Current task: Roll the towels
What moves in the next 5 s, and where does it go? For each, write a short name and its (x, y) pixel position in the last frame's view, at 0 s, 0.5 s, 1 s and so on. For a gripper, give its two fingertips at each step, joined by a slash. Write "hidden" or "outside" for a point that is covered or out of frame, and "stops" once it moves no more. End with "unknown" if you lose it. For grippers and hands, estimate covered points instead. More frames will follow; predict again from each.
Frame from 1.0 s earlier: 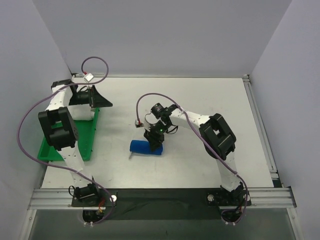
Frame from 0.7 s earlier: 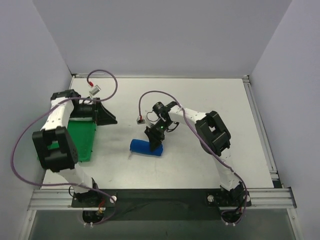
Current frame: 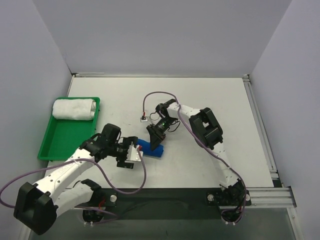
blue rolled towel: (147, 148) (148, 149) (149, 148) (149, 147) (149, 145) (149, 145) (148, 146) (142, 142) (115, 135) (78, 132) (79, 133)
robot's left gripper: (137, 146)/(134, 162) (146, 141)/(143, 155) (148, 143)/(146, 152) (147, 143)/(147, 151) (147, 141)/(148, 149) (147, 141)/(147, 150) (147, 143)/(147, 149) (142, 145)/(144, 150) (110, 129)/(114, 131) (78, 138)/(83, 138) (76, 137)/(81, 135)
robot's right gripper: (151, 151)/(152, 150) (152, 151)/(153, 151) (153, 150)/(155, 149) (162, 140)/(168, 139) (159, 145)/(164, 144) (160, 145)/(161, 145) (159, 145)/(160, 145) (164, 134)/(170, 136) (174, 126)/(183, 128) stops

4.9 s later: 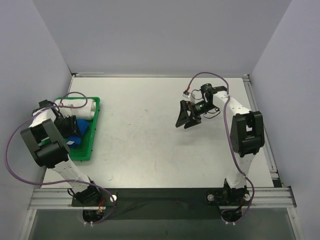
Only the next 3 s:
blue rolled towel: (78, 133) (83, 130) (85, 130) (87, 131) (88, 132) (89, 132) (91, 132)
robot's left gripper: (76, 138)/(81, 136) (83, 134)/(88, 133) (87, 135)/(91, 133) (88, 135)/(93, 133) (86, 136)/(94, 134) (82, 135)/(94, 131) (79, 116)/(94, 116)

